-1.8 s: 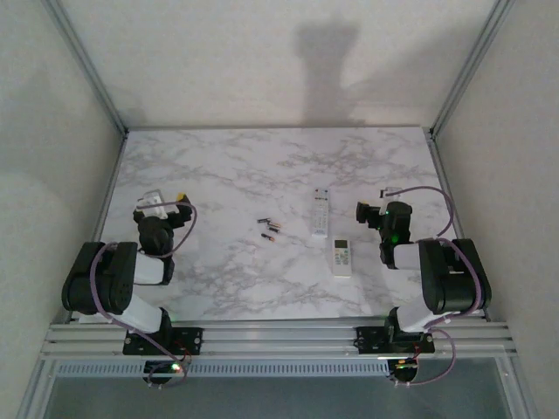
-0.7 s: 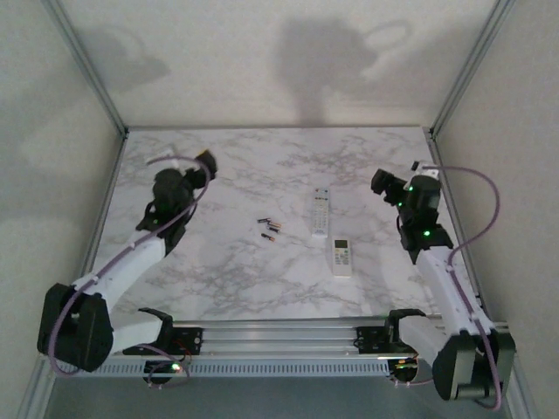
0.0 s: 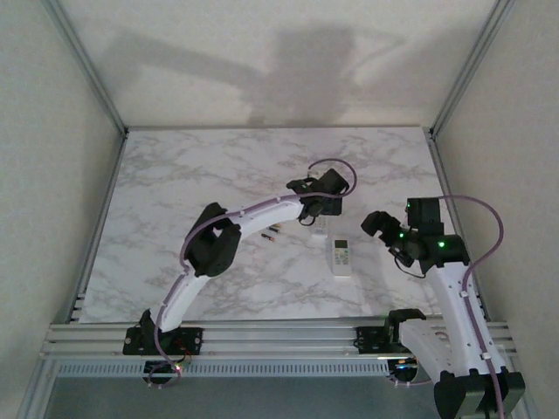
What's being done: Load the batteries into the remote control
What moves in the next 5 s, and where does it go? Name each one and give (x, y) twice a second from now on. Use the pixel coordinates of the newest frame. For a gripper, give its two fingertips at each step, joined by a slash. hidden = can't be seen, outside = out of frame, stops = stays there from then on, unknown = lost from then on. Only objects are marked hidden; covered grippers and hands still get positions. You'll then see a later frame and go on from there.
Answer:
long white remote control: (321, 211) (321, 207) (321, 181) (322, 113) (318, 98) (320, 103) (318, 116) (308, 137) (299, 152) (301, 155) (306, 154)
robot's left gripper: (303, 200)/(332, 202) (313, 211)/(328, 213) (318, 188)/(330, 188) (316, 98)/(321, 94) (317, 99)/(317, 93) (322, 108)/(322, 102) (285, 102)/(302, 90) (296, 127)/(304, 121) (296, 131)/(299, 130) (302, 140)/(306, 141) (304, 137)/(307, 138)
robot's right gripper: (368, 226)/(392, 247) (369, 231)/(393, 253) (370, 203)/(391, 223) (330, 151)/(337, 163) (311, 128)/(314, 137) (306, 129)/(309, 135) (305, 150)/(314, 152) (298, 174)/(312, 170) (295, 176)/(330, 172) (328, 164)/(339, 193) (315, 165)/(320, 198)

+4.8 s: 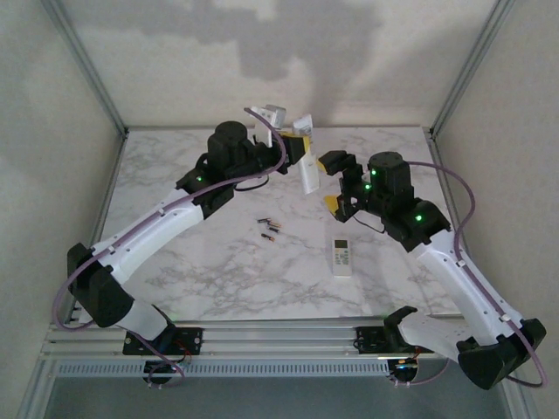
long white remote control: (307, 155) (306, 153) (305, 151) (302, 153) (299, 164) (298, 167) (297, 168) (297, 169) (299, 172) (301, 183) (300, 199)
white battery cover: (310, 176) (309, 176) (309, 175) (305, 175) (300, 185) (307, 200) (315, 218) (319, 224) stops
robot's left gripper: (303, 137)/(307, 139) (302, 135)/(306, 137) (302, 134)/(305, 135) (299, 136)/(303, 137) (297, 146)/(301, 147) (293, 160)/(297, 162) (290, 151)/(294, 151) (294, 151)/(298, 151) (295, 151)/(298, 151) (223, 149)/(248, 144) (211, 182)/(237, 176)
robot's right gripper: (319, 163)/(326, 196) (311, 162)/(316, 195) (310, 159)/(314, 191) (307, 162)/(312, 193) (304, 173)/(309, 199) (304, 191)/(311, 214) (322, 222)/(334, 247) (307, 198)/(332, 191) (294, 180)/(301, 177) (294, 191)/(305, 190) (291, 203)/(307, 204)

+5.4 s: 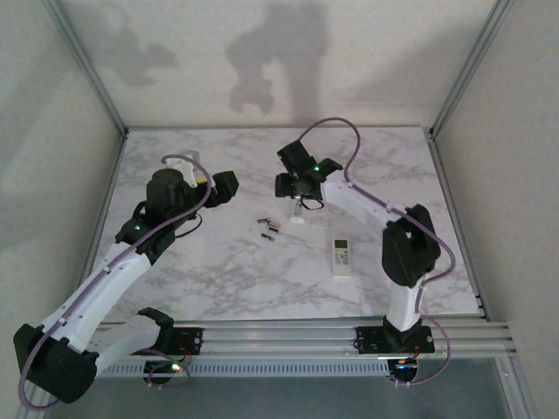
robot's left gripper: (204, 180)/(232, 174) (191, 180)/(220, 176) (191, 181)/(221, 178) (192, 182)/(222, 178) (192, 182)/(222, 178) (192, 182)/(222, 178) (197, 184)/(226, 180) (197, 178)/(229, 184) (206, 183)/(234, 195) (205, 180)/(233, 192) (215, 187)/(242, 205)
robot's right gripper: (283, 189)/(301, 190) (260, 230)/(271, 226) (261, 236)/(270, 232) (264, 238)/(269, 236) (265, 231)/(267, 231) (275, 221)/(277, 220) (292, 205)/(294, 205) (308, 242)/(308, 240) (300, 259)/(299, 251) (292, 257)/(294, 241) (308, 227)/(320, 235)

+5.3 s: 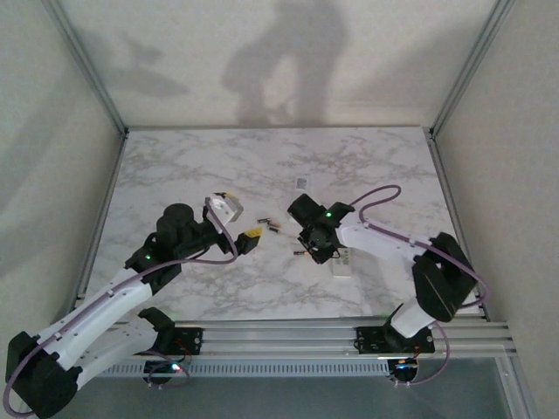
black and copper battery: (300, 252) (300, 252) (300, 258) (300, 209) (296, 193) (296, 203) (296, 206) stops
robot's right gripper: (309, 244)/(316, 254) (305, 248)/(310, 258) (307, 254)/(308, 256) (306, 201)/(307, 202) (299, 183)/(299, 184) (298, 194)/(299, 194) (299, 199)/(301, 200) (297, 201)/(301, 202) (297, 201)/(304, 202) (300, 197)/(304, 197) (299, 198)/(301, 198)

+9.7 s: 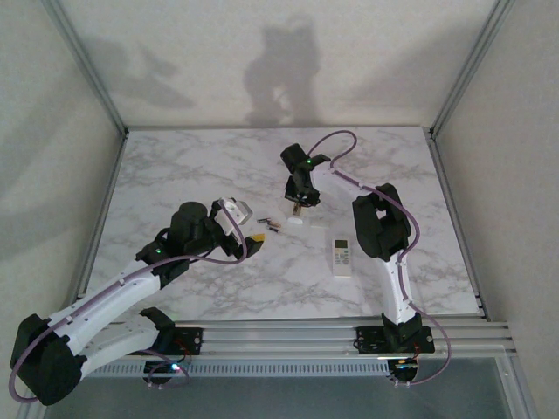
robot's left gripper: (241, 207)/(262, 234) (241, 207)/(262, 233) (241, 207)/(262, 234) (241, 208)/(262, 234) (241, 209)/(262, 235) (241, 209)/(261, 235) (242, 209)/(262, 235) (242, 208)/(262, 234) (242, 208)/(262, 234) (237, 203)/(262, 223) (223, 199)/(251, 207)
robot's right gripper: (297, 200)/(300, 201) (296, 204)/(300, 206) (298, 200)/(304, 202) (301, 195)/(305, 197) (300, 199)/(303, 200) (298, 200)/(301, 201) (299, 201)/(301, 202) (299, 204)/(300, 204) (298, 207)/(298, 207) (305, 199)/(311, 202) (288, 191)/(307, 196)

